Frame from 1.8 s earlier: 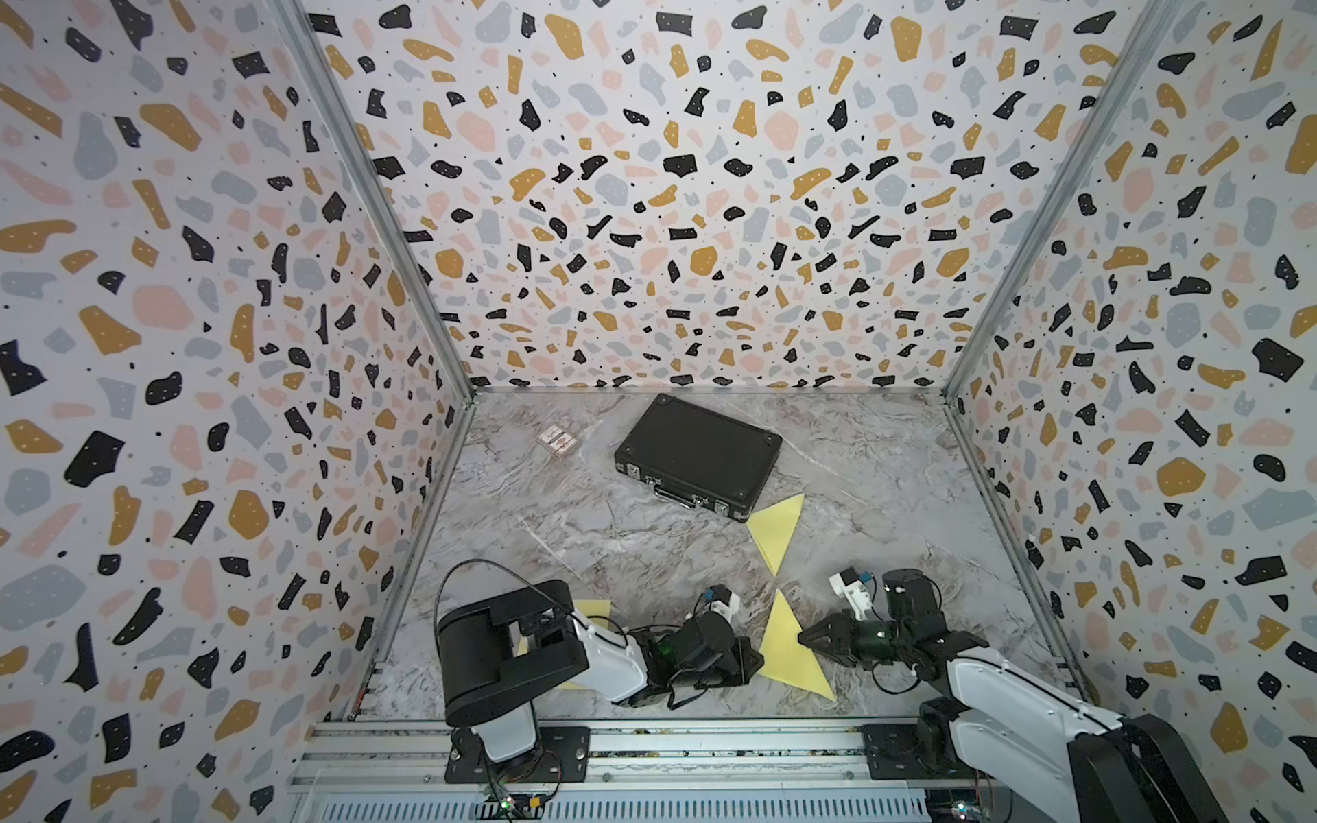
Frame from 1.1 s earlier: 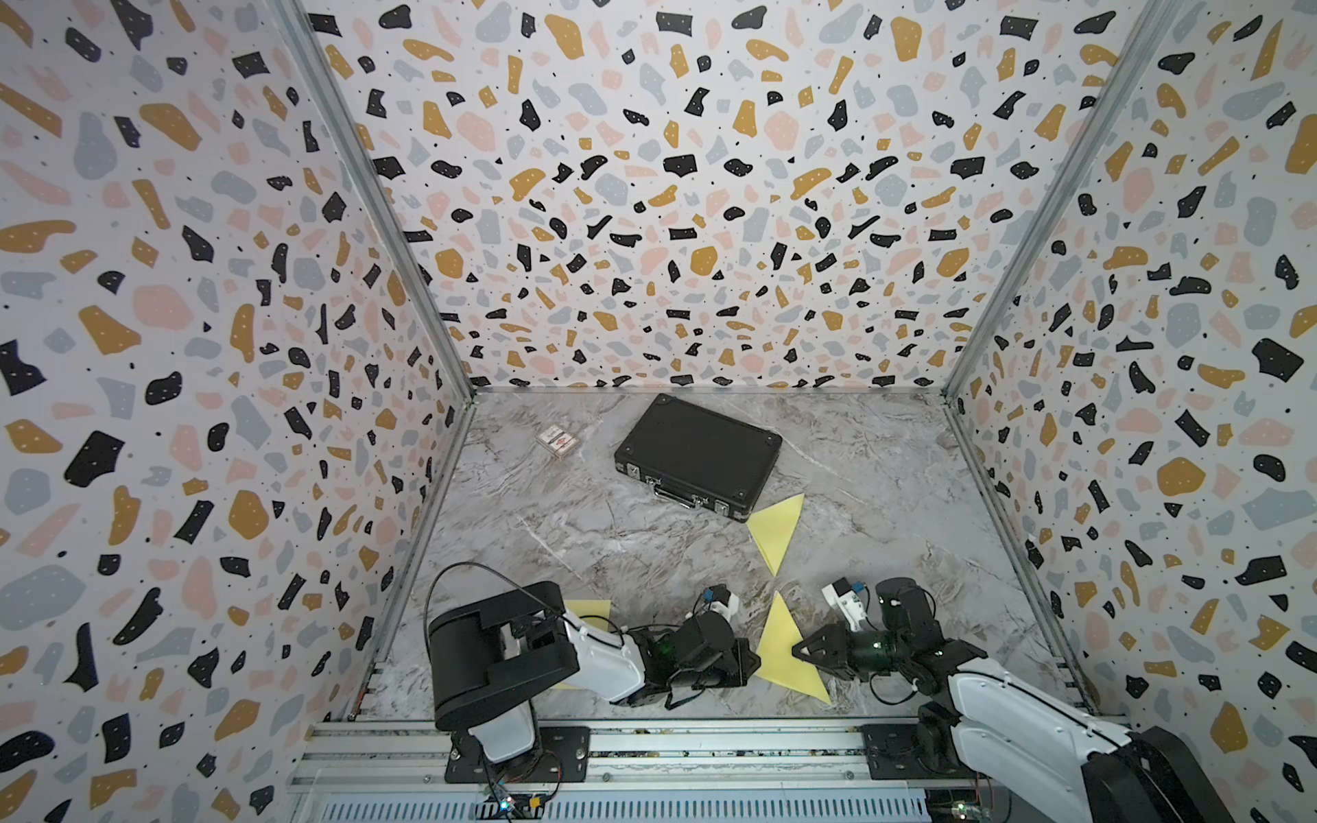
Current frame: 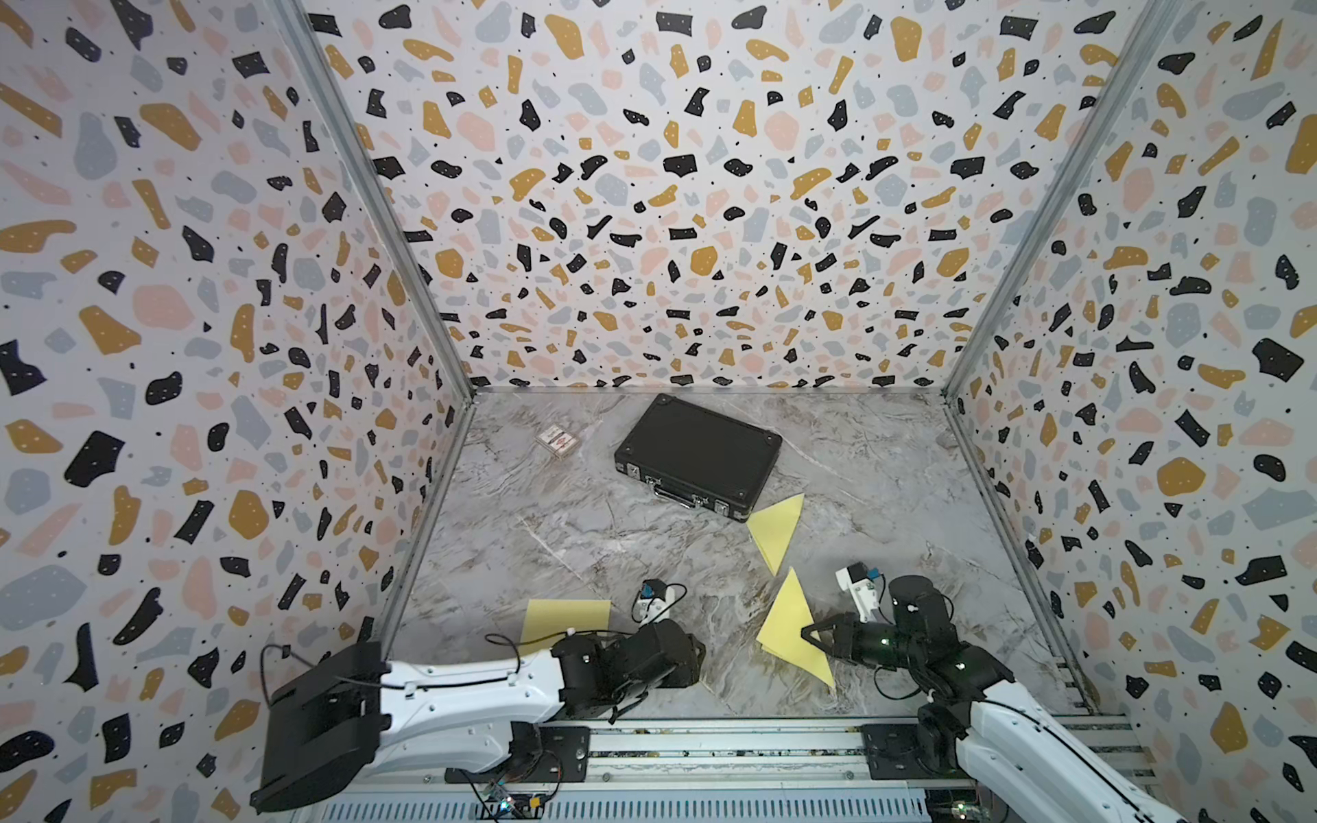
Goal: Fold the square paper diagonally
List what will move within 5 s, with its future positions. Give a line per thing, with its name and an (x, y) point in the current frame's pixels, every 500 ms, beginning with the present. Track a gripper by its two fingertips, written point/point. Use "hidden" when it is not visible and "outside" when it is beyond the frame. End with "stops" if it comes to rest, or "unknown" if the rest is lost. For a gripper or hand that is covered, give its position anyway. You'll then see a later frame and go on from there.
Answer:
yellow folded paper triangle: (794, 630) (814, 593) (823, 557) (842, 525) (842, 497) (835, 474) (823, 470) (810, 462) (802, 464) stops
robot's left gripper: (677, 650)/(706, 649) (648, 641)/(679, 641) (640, 632)/(673, 635) (618, 621)/(654, 618) (625, 623)/(659, 619) (633, 626)/(667, 623) (632, 630)/(667, 626) stops
robot's right gripper: (802, 634)/(803, 634) (821, 599)/(822, 599) (824, 569)/(825, 569) (845, 529)/(846, 530) (846, 499)/(847, 500) (843, 478)/(844, 479) (834, 477)/(835, 478) (816, 461)/(817, 462) (808, 466)/(809, 466) (804, 460)/(805, 460) (799, 460)/(808, 467)

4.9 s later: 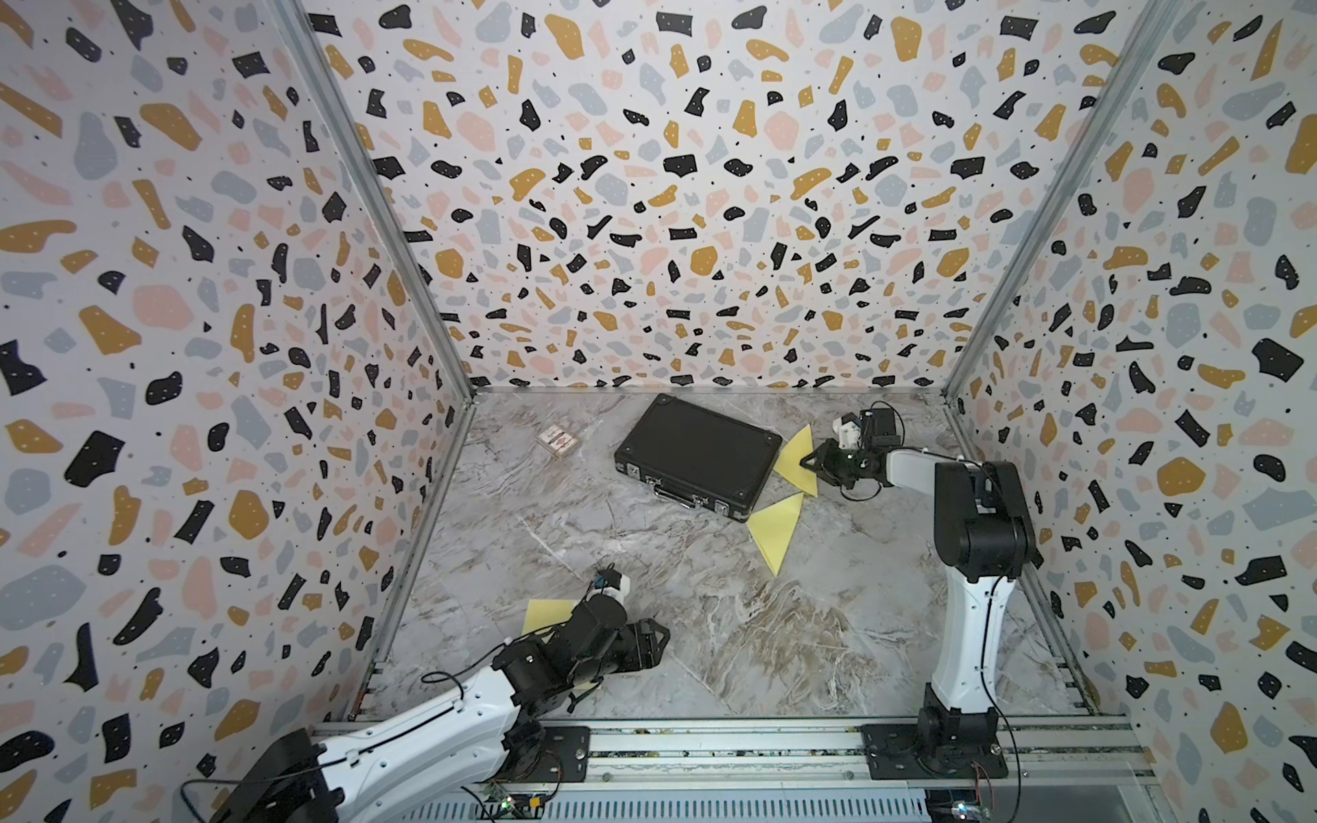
yellow square paper: (562, 642) (562, 642) (562, 642) (562, 642) (562, 642) (562, 642) (577, 636) (614, 620) (683, 619) (706, 623) (708, 623)
robot's left gripper: (635, 637)/(668, 632) (630, 637)/(664, 632) (599, 614)/(640, 606) (567, 612)/(612, 598) (552, 608)/(597, 589) (543, 612)/(588, 589) (562, 640)/(605, 617) (602, 620)/(640, 599) (687, 616)/(717, 608) (703, 619)/(716, 616) (705, 622)/(713, 621)
robot's right gripper: (799, 460)/(806, 465) (806, 460)/(823, 470) (821, 464)/(839, 474) (835, 513)/(854, 522) (839, 550)/(860, 556) (824, 585)/(849, 590) (811, 606)/(838, 609) (799, 618)/(825, 620) (794, 617)/(816, 622) (776, 618)/(795, 622) (757, 606)/(776, 609)

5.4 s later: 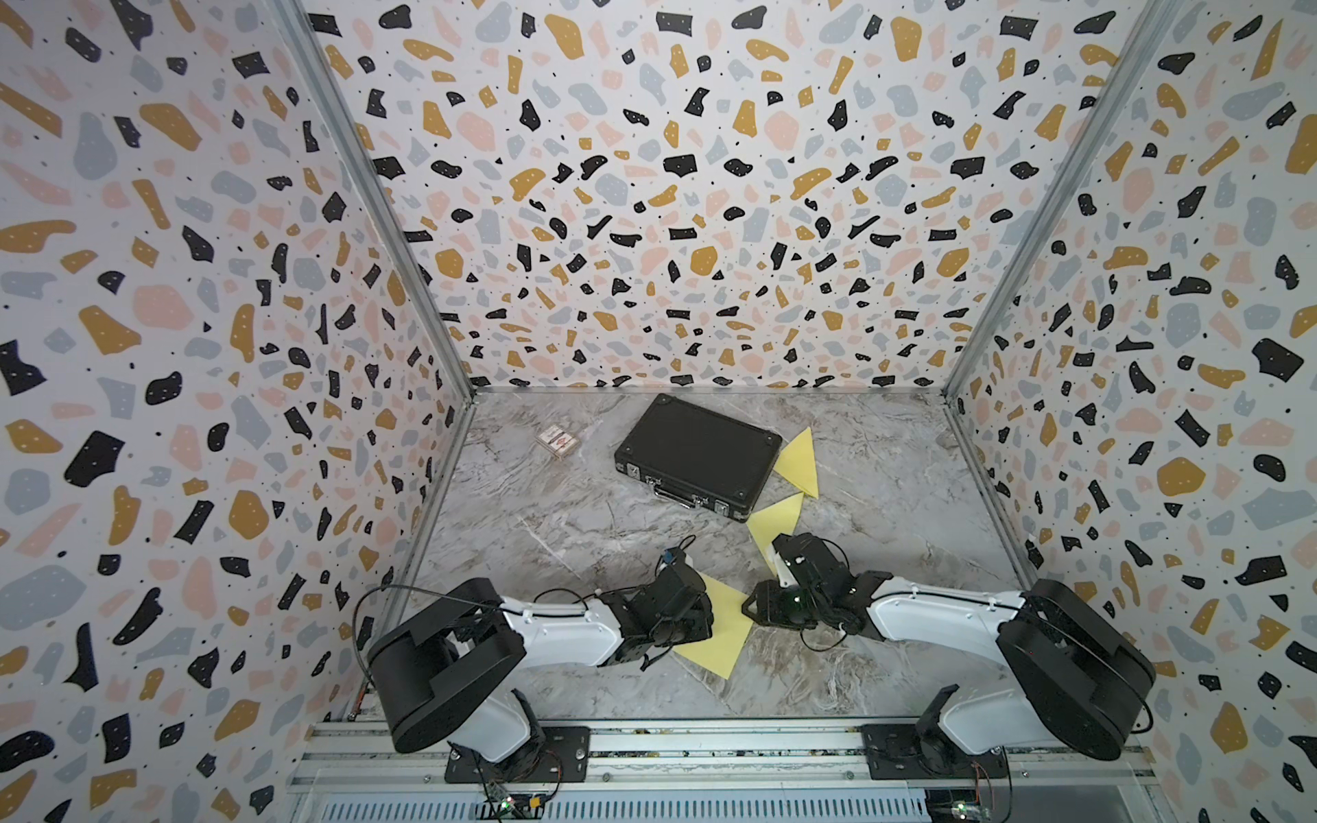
yellow square paper: (708, 623) (708, 625) (708, 625) (707, 625) (706, 625) (706, 625) (708, 625) (710, 628) (719, 629) (729, 631) (734, 633)
robot's left gripper: (705, 623)/(713, 621) (705, 624)/(712, 622) (704, 626)/(712, 625) (704, 627)/(711, 625) (704, 627)/(711, 625) (704, 627)/(711, 625) (705, 629)/(712, 628) (706, 629)/(713, 628) (708, 629)/(716, 627) (684, 641)/(690, 640) (677, 646)/(678, 646)
robot's right gripper: (742, 608)/(760, 611) (746, 602)/(766, 606) (740, 597)/(759, 600) (735, 605)/(754, 609) (725, 600)/(741, 606) (721, 600)/(737, 606) (729, 607)/(747, 611) (741, 611)/(757, 613) (753, 605)/(754, 605) (767, 605)/(769, 605) (782, 614)/(783, 614)

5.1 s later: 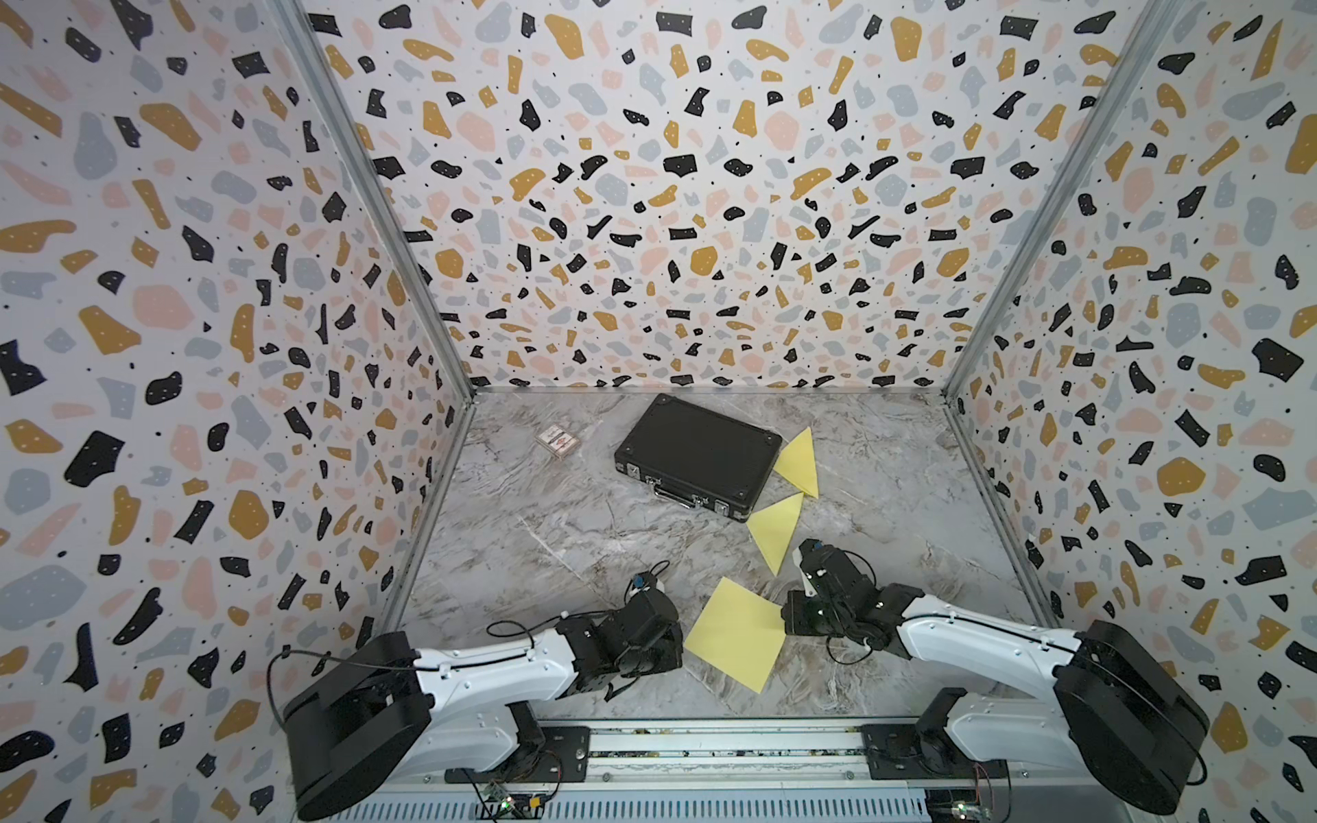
robot's right gripper: (782, 614)/(783, 614) (783, 615)/(784, 616) (783, 614)/(784, 614) (774, 611)/(775, 611) (746, 612)/(747, 612) (723, 616)/(724, 616) (711, 624)/(712, 624) stops

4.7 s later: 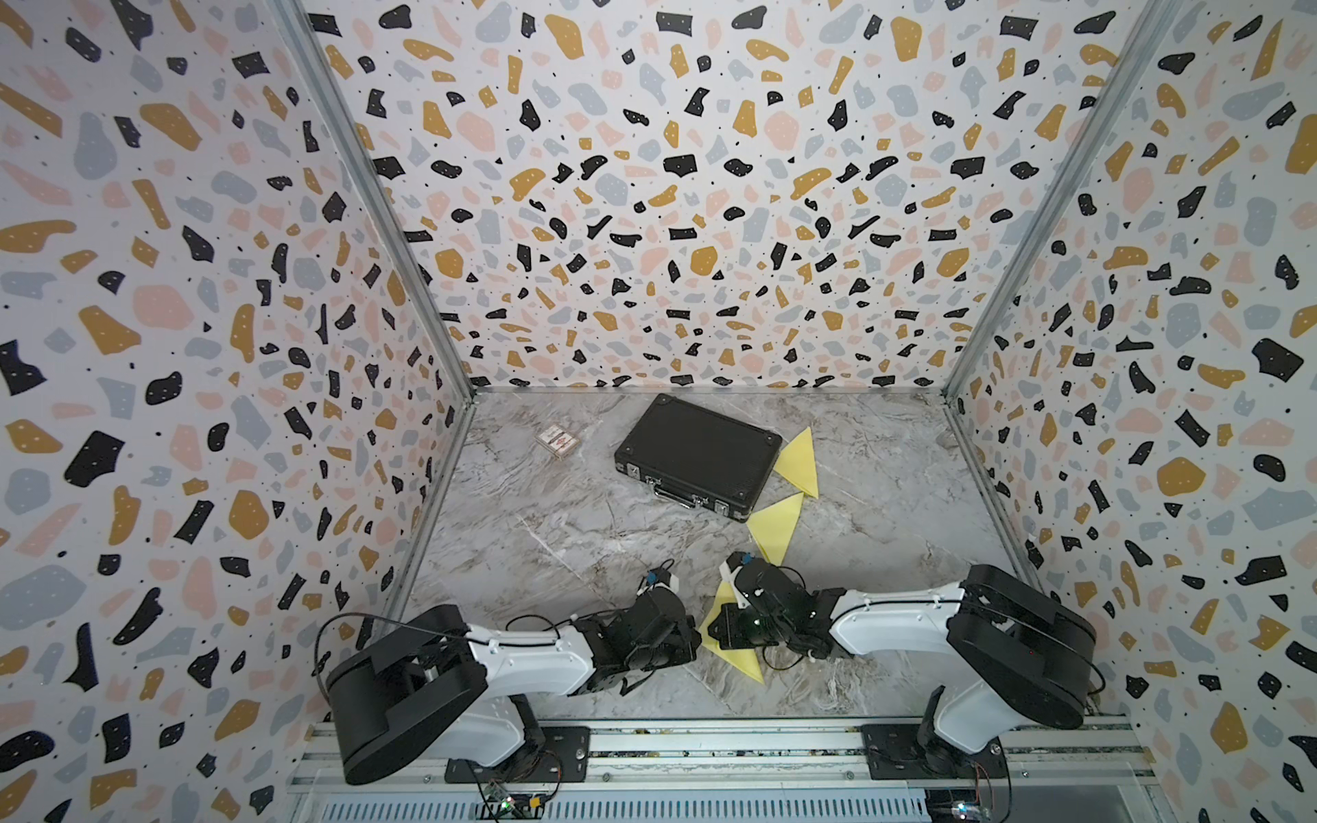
yellow square paper: (733, 632) (743, 635) (753, 638) (726, 611) (735, 654) (747, 654) (747, 654) (745, 654) (737, 654) stops
robot's left gripper: (697, 639)/(698, 639) (696, 640)/(697, 639) (695, 640)/(696, 639) (656, 629)/(657, 629) (664, 634)/(665, 634) (689, 635)/(690, 634) (705, 651)/(706, 651) stops
robot's right gripper: (708, 632)/(710, 631) (708, 632)/(709, 632) (710, 634)/(711, 634) (725, 596)/(726, 596) (773, 623)/(774, 623) (796, 634)/(797, 634) (793, 632)/(795, 632) (789, 632)/(790, 633) (730, 637)/(731, 636) (705, 647)/(706, 647) (704, 650)/(705, 650)

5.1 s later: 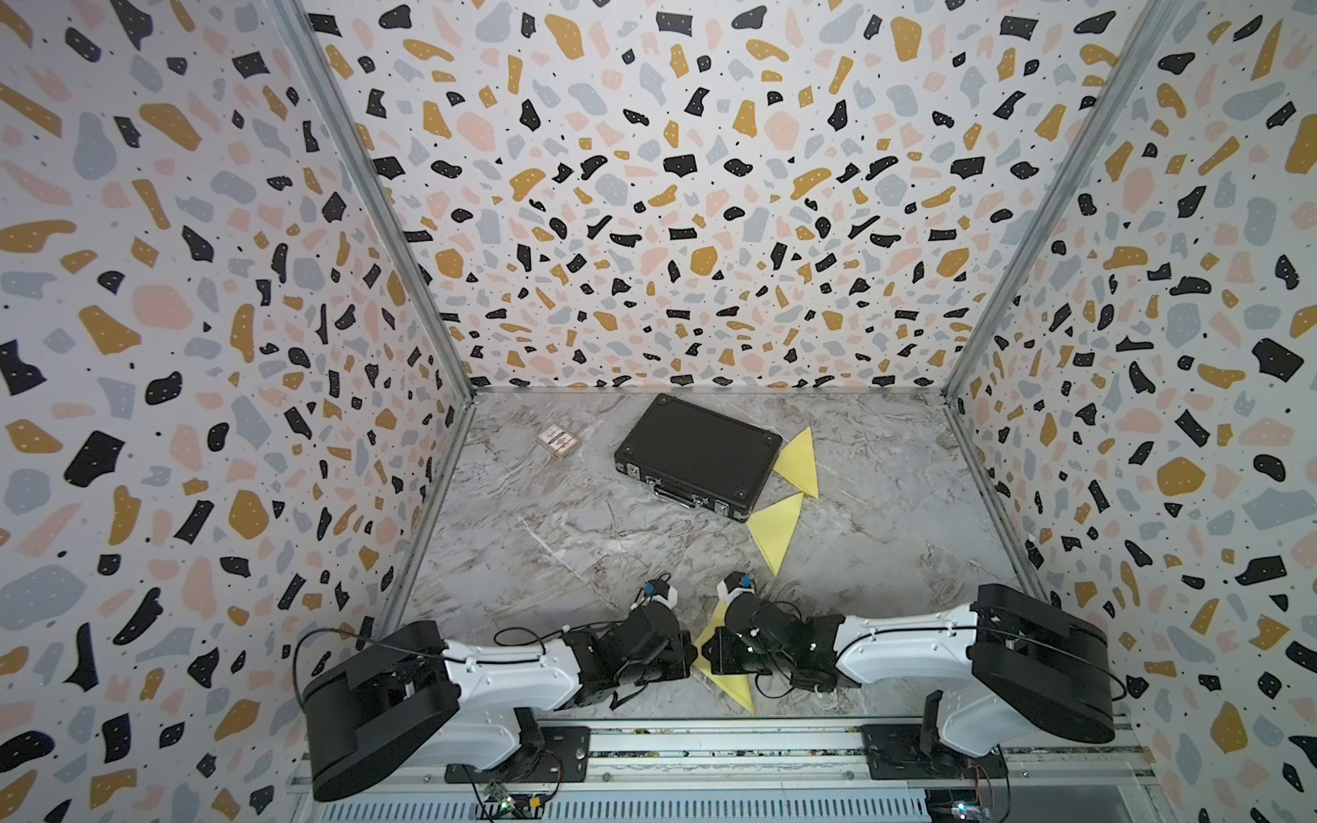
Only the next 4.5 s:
robot's right gripper: (703, 650)/(704, 650) (702, 653)/(703, 653) (698, 655)/(705, 655) (690, 654)/(706, 654) (702, 657)/(704, 657) (703, 656)/(704, 656) (703, 656)/(704, 656) (703, 656)/(705, 656) (717, 648)/(731, 647) (752, 637)/(786, 634)

